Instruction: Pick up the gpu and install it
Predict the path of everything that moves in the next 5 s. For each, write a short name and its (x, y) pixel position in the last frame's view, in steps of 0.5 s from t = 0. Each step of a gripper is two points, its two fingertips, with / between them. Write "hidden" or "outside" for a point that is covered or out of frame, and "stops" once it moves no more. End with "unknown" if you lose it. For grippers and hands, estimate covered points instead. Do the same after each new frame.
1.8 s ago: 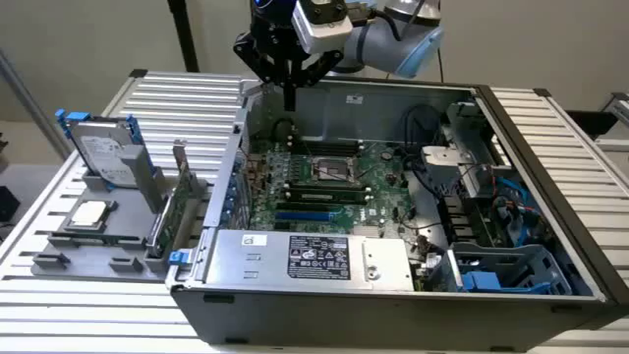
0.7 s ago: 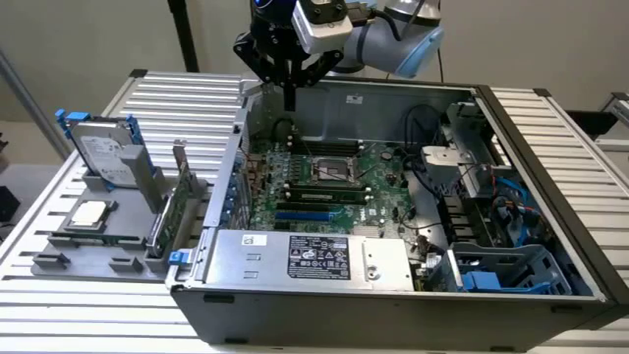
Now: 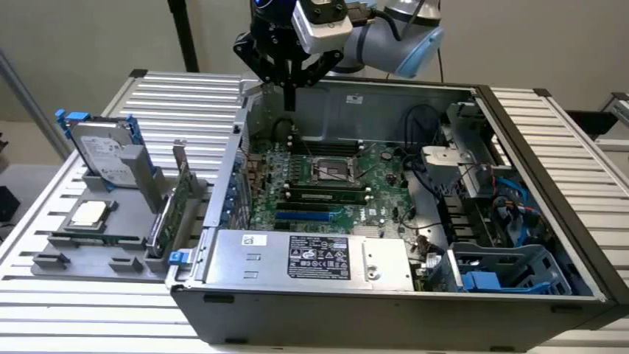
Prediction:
gripper: (291, 108)/(291, 108) (290, 112)/(290, 112) (283, 121)/(283, 121) (267, 127)/(267, 127) (248, 131)/(248, 131) (230, 136)/(230, 136) (213, 140)/(213, 140) (196, 145)/(196, 145) (179, 149)/(179, 149) (163, 153)/(163, 153) (154, 154)/(154, 154)

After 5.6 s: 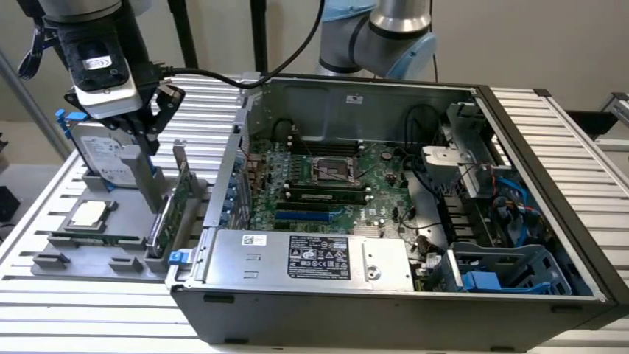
gripper: (154, 154)/(154, 154) (154, 154)/(154, 154) (183, 148)/(118, 145) (184, 148)/(118, 145) (184, 152)/(119, 148) (186, 157)/(122, 154) (188, 162)/(125, 159) (189, 168)/(127, 165) (189, 175)/(127, 172) (190, 183)/(128, 180) (190, 189)/(129, 186)

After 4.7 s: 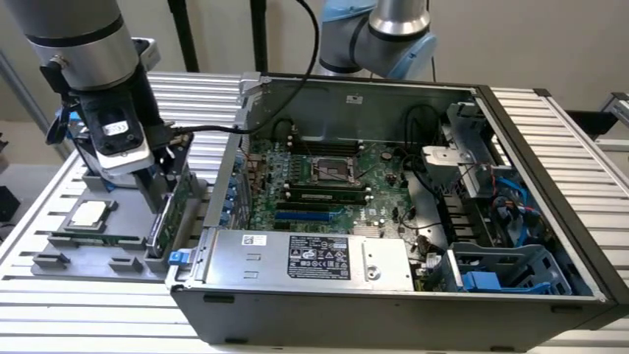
gripper: (190, 186)/(129, 182) (189, 191)/(129, 187) (188, 195)/(128, 192) (190, 197)/(131, 194) (192, 198)/(135, 195) (194, 200)/(138, 197) (195, 204)/(140, 201) stops

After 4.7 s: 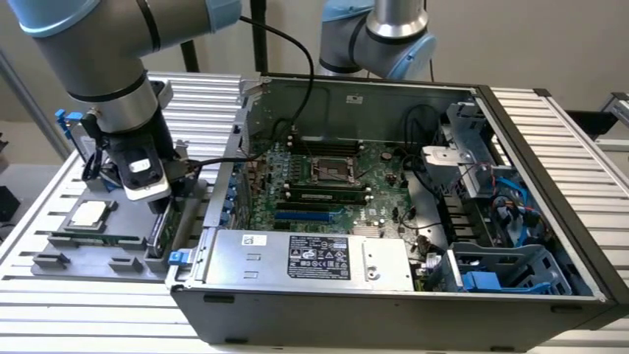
green graphics card: (170, 209) (170, 209) (170, 209) (170, 209) (170, 209) (170, 209) (170, 209) (168, 206) (166, 201) (161, 193) (156, 183)
gripper: (199, 206)/(144, 204) (174, 210)/(174, 210) (173, 210)/(173, 210) (173, 210)/(173, 210) (172, 210)/(172, 210) (172, 210)/(172, 210) (172, 210)/(172, 210) (171, 208)/(171, 208) (167, 199)/(167, 199) (163, 189)/(163, 189) (157, 176)/(157, 176)

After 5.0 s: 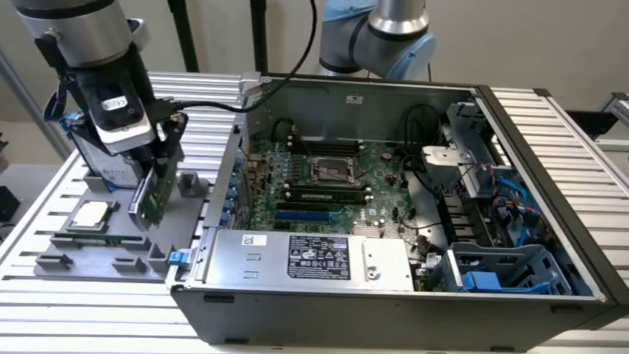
green graphics card: (156, 183) (152, 172) (152, 161) (159, 149) (167, 137) (182, 124) (198, 111) (217, 113) (236, 114) (256, 116) (279, 123)
gripper: (157, 176)/(157, 176) (152, 165)/(152, 165) (150, 152)/(150, 152) (155, 139)/(155, 139) (168, 124)/(168, 124) (183, 108)/(183, 108) (199, 93)/(199, 93) (220, 93)/(220, 93) (241, 94)/(241, 94) (262, 99)/(262, 99) (282, 107)/(282, 107)

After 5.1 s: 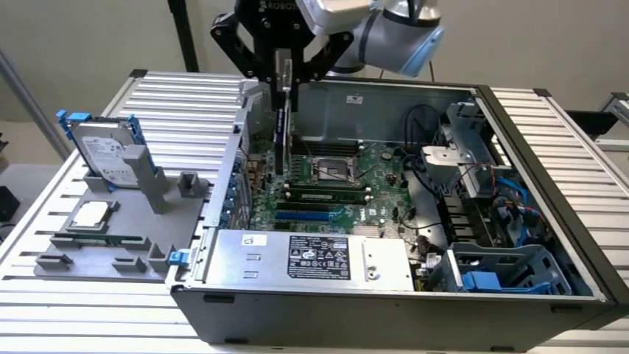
green graphics card: (283, 125) (305, 132) (320, 138) (327, 144) (334, 150) (339, 154) stops
gripper: (286, 108)/(286, 108) (306, 115)/(306, 115) (324, 121)/(324, 121) (332, 127)/(332, 127) (336, 132)/(336, 132) stops

